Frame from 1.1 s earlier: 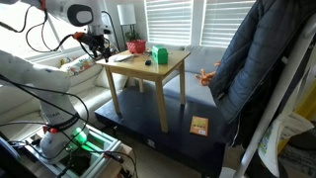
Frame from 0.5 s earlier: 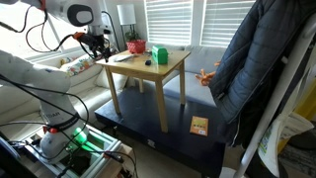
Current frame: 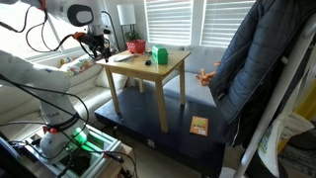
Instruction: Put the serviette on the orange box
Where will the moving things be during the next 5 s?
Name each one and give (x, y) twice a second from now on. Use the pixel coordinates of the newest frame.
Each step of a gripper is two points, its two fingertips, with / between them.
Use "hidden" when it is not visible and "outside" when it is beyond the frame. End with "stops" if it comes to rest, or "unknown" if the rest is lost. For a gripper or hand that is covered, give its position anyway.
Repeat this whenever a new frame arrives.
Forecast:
white paper serviette: (123, 58) (123, 58) (123, 58) (123, 58) (123, 58) (124, 58) (124, 56) (125, 46) (126, 36) (127, 29) (130, 27)
gripper: (107, 63)/(97, 58) (108, 61)/(98, 56) (112, 56)/(102, 51) (121, 56)/(113, 51) (126, 57)/(118, 52) (126, 58)/(121, 55) (123, 59)/(123, 59) (122, 52)/(122, 52) (120, 30)/(120, 30) (119, 26)/(119, 26) (122, 22)/(122, 22)

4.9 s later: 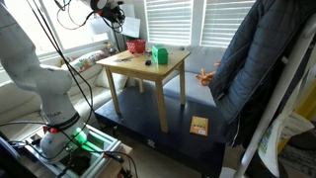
white paper serviette: (130, 27) (131, 26) (134, 29) (135, 32) (136, 36) (136, 38) (137, 38) (137, 39) stops
gripper: (122, 23)/(121, 23) (123, 22)/(123, 22) (126, 26)/(126, 26) (130, 33)/(130, 33) (131, 37)/(131, 37) (133, 39)/(133, 39) (134, 39)/(134, 39) (135, 41)/(133, 40) (135, 40)/(130, 35) (131, 36)/(124, 32) (122, 34)/(115, 31)

